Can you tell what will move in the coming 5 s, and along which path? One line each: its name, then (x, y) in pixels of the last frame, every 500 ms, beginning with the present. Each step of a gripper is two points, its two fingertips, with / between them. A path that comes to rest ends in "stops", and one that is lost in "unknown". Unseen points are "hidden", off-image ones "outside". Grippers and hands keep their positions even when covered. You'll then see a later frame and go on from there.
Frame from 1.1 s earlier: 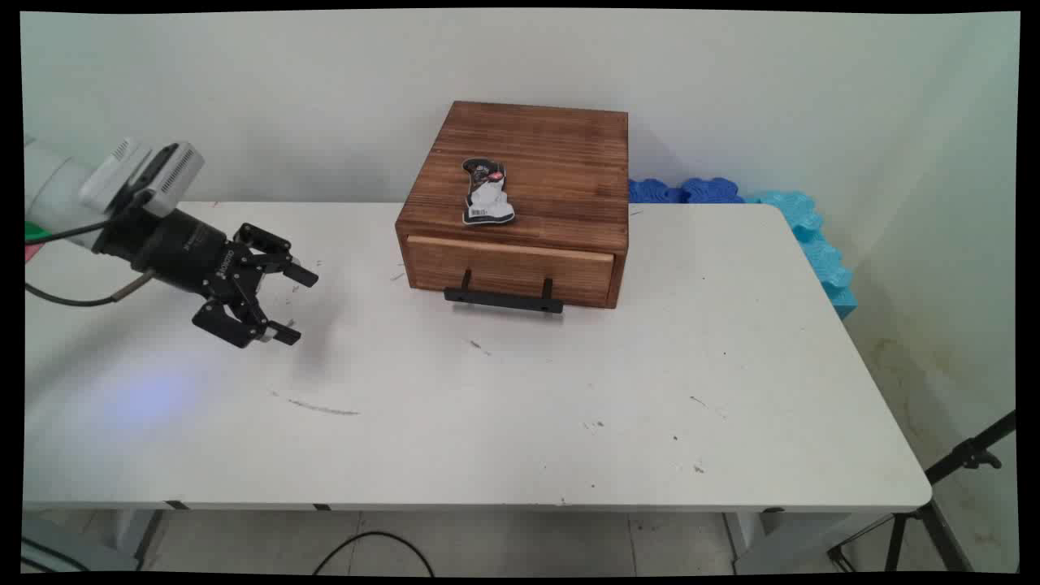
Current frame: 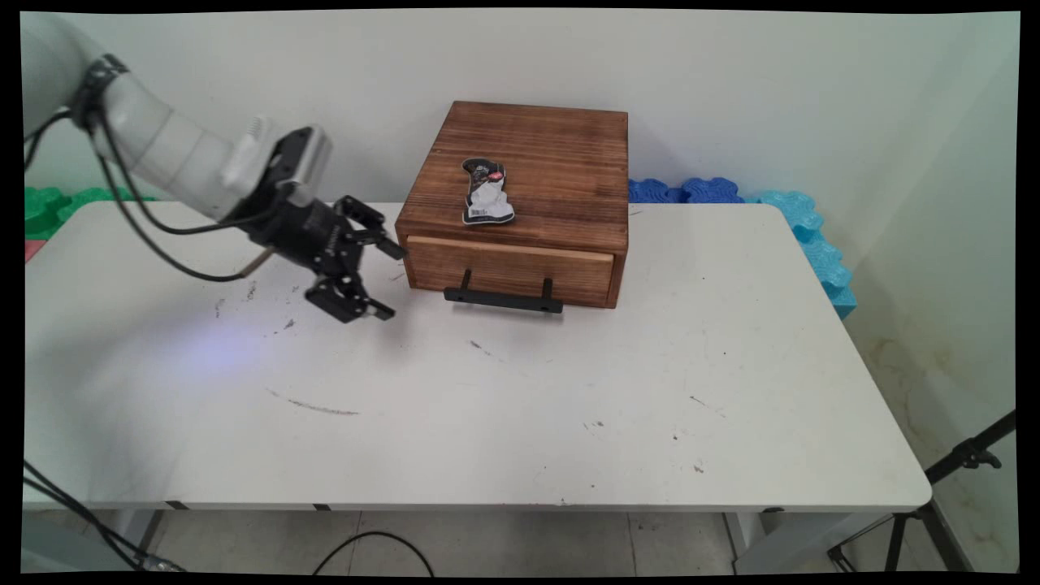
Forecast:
wooden drawer with black handle: (518, 216) (518, 216) (518, 216) (518, 216) (518, 216) (518, 218) (516, 229) (513, 247) (509, 268) (506, 289) (502, 312)
blue snack packet: hidden hidden hidden hidden hidden hidden (507, 247) (504, 260) (500, 282) (496, 304) (491, 325)
black robot gripper: (401, 255)/(392, 314) (452, 261)/(444, 319) (484, 271)/(479, 332) (496, 281)/(493, 340) (506, 289)/(502, 346) (509, 297)/(504, 354) (508, 311)/(503, 372) (502, 336)/(497, 400) (494, 366)/(488, 433) (486, 396)/(478, 466) (478, 424)/(468, 499)

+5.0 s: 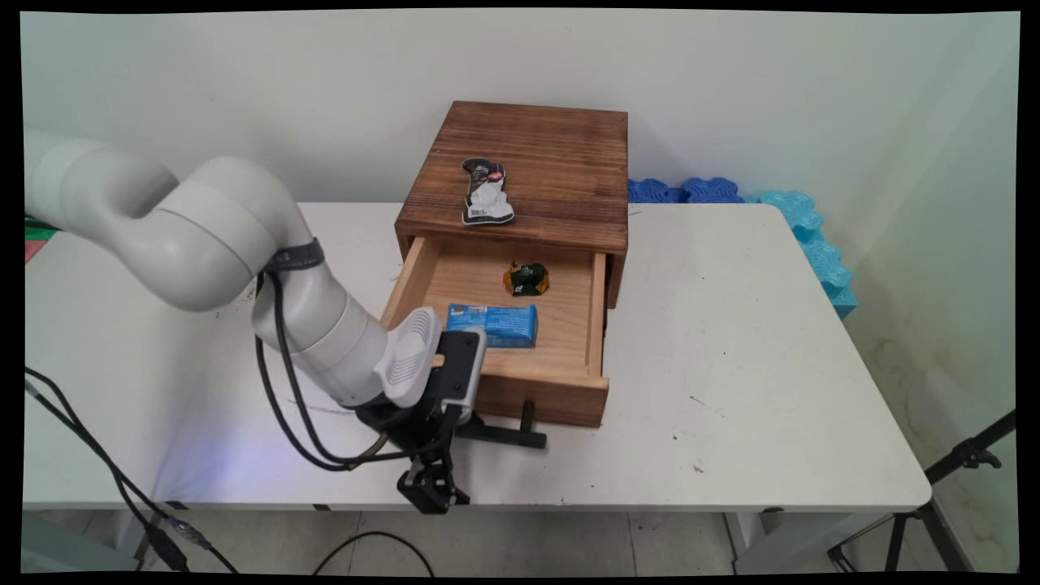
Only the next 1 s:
wooden drawer with black handle: (502, 312) (499, 331) (496, 345)
blue snack packet: (491, 325) (487, 344) (484, 356)
dark green and orange packet: (526, 280) (523, 295) (522, 305)
black robot gripper: (478, 424)/(468, 499) (471, 448)/(459, 528) (466, 463)/(452, 549)

